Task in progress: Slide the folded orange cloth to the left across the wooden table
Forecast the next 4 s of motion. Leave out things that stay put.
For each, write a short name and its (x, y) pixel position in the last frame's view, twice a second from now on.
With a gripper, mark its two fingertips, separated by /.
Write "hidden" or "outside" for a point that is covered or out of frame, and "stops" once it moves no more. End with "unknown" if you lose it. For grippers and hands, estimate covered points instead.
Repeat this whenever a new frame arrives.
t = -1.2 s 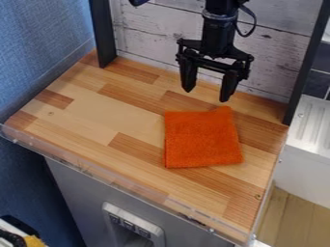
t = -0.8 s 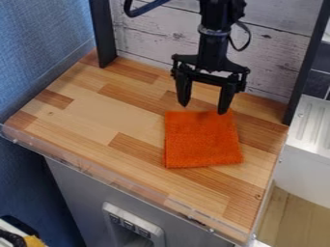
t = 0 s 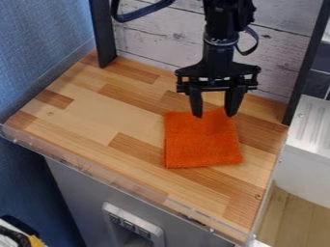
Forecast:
folded orange cloth: (201, 138) (201, 138) (201, 138) (192, 137) (165, 135) (139, 135) (134, 135) stops
black robot gripper: (199, 117)/(230, 116) (213, 130)/(225, 129) (215, 144)/(220, 144) (203, 147)/(208, 147) (172, 144)/(178, 145) (143, 144)/(149, 145) (130, 121)/(152, 128) (135, 88)/(166, 99) (145, 63)/(180, 73)

